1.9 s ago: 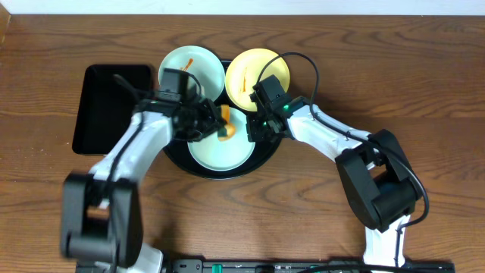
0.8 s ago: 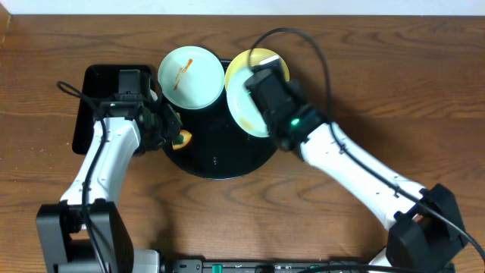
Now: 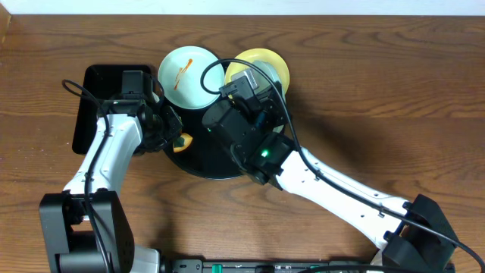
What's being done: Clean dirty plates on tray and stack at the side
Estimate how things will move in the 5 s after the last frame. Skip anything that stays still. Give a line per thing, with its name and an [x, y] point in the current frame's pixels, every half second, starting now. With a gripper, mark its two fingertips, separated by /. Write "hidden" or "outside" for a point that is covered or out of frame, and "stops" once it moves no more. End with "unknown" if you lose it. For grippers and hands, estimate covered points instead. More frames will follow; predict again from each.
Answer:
clean mint plate: [264, 98] [252, 128] [256, 121] [249, 121] [248, 121] [248, 121] [240, 123] [242, 125] [307, 101] [354, 100] [354, 110]
robot's right gripper: [276, 85]/[276, 85] [265, 107]/[265, 107] [282, 94]/[282, 94] [351, 84]/[351, 84] [280, 111]/[292, 112] [267, 117]/[280, 118] [270, 119]/[270, 119] [272, 121]/[272, 121] [337, 96]/[337, 96] [388, 109]/[388, 109] [377, 116]/[391, 123]

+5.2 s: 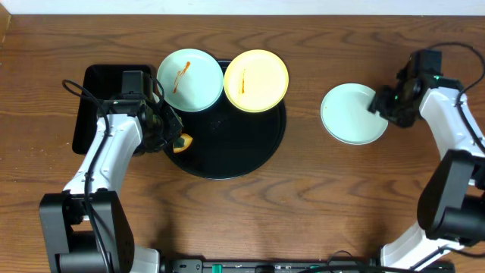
yellow plate: [256, 81] [256, 81] [256, 81] [261, 85] [271, 94] [286, 126] [271, 132] [258, 136] [256, 135] [256, 136] [249, 136]
orange sponge: [182, 141] [179, 138] [174, 133] stops
robot's left gripper: [177, 135]/[178, 134] [177, 136]/[178, 135] [166, 124]/[168, 123] stops
robot's right gripper: [366, 103]/[383, 113] [279, 105]/[299, 106] [253, 99]/[270, 99] [250, 103]/[264, 102] [251, 120]/[265, 118] [249, 132]/[262, 128] [237, 138]/[249, 133] [212, 143]/[224, 136] [235, 118]/[252, 112] [291, 116]/[303, 114] [281, 138]/[290, 135]

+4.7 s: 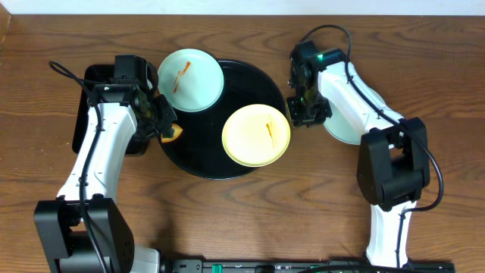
sauce-streaked mint plate: [190, 80] [190, 80] [190, 80] [190, 80] [197, 76] [199, 74] stops
yellow plate: [256, 136] [245, 136] [233, 136] [227, 136] [222, 140] [223, 141] [224, 141] [218, 141] [216, 142] [226, 138] [231, 138]
robot's right gripper: [294, 126]/[305, 125] [263, 148]/[271, 145] [237, 107]/[253, 96] [237, 110]/[242, 105] [247, 127]/[247, 127] [249, 129]/[260, 126] [235, 107]/[248, 94] [230, 116]/[231, 114] [239, 124]/[239, 124] [256, 120]/[256, 120] [253, 135]/[268, 134]

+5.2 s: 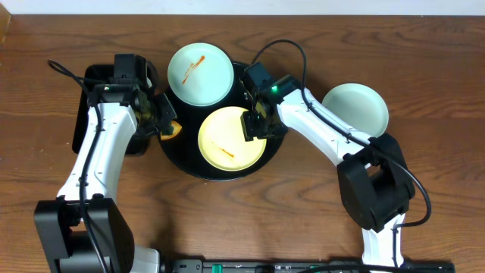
yellow plate: [232, 139] [237, 136] [227, 138] [217, 141] [218, 140] stops
orange sponge: [171, 130] [171, 130] [180, 130] [190, 130] [207, 144] [223, 158] [215, 151] [215, 154] [215, 156] [216, 150] [214, 147]
robot's left gripper: [165, 121]/[166, 121] [165, 121]/[166, 120] [166, 121]/[168, 120] [187, 123]/[189, 122] [199, 139]/[200, 139] [219, 151]/[221, 151] [202, 136]/[203, 136] [218, 155]/[220, 155] [208, 150]/[209, 149] [217, 143]/[218, 142] [209, 140]/[210, 140]
robot's right gripper: [246, 136]/[265, 133] [250, 121]/[261, 115] [255, 122]/[255, 122] [246, 129]/[246, 129] [246, 128]/[246, 128] [248, 127]/[248, 127] [249, 127]/[249, 127] [249, 127]/[249, 127] [248, 128]/[248, 128] [250, 127]/[250, 127] [251, 131]/[251, 131]

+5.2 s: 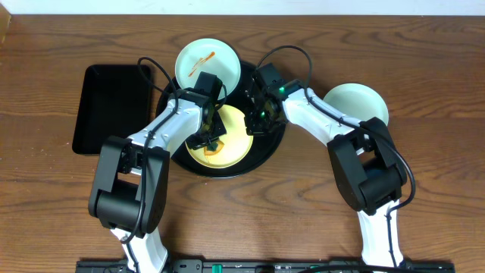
orange sponge: [213, 146] [213, 148] [214, 149] [213, 147] [209, 147] [205, 151] [210, 149] [219, 148] [219, 155] [213, 155] [217, 155]
robot's left gripper: [208, 140]/[209, 139] [197, 138]/[199, 137] [205, 162]/[206, 161] [210, 134]/[211, 133] [213, 153]/[214, 152] [197, 140]/[198, 139] [216, 137]/[217, 136] [207, 147]/[209, 146] [219, 136]/[221, 136] [210, 152]/[211, 151] [220, 136]/[221, 136]

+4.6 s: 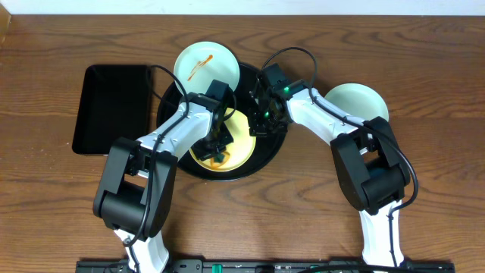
sauce-streaked mint plate: [207, 73] [207, 73] [207, 73] [207, 73] [204, 73] [198, 74] [198, 75] [197, 75] [197, 75] [199, 74] [205, 71]
orange sponge: [218, 158] [217, 155] [219, 151] [218, 139] [199, 123] [196, 123] [188, 122] [183, 121] stops
robot's left gripper: [215, 154]/[217, 153] [215, 136]/[216, 135] [219, 152]/[221, 151] [212, 133]/[214, 132] [198, 122]/[199, 121] [190, 120]/[191, 119] [181, 119]/[182, 118] stops
robot's right gripper: [252, 134]/[252, 134] [252, 134]/[252, 134] [252, 134]/[252, 134] [252, 134]/[252, 134] [243, 128]/[252, 129] [247, 129]/[247, 129] [256, 108]/[256, 108] [260, 100]/[265, 99] [248, 121]/[259, 119] [239, 118]/[254, 118] [242, 120]/[248, 120]

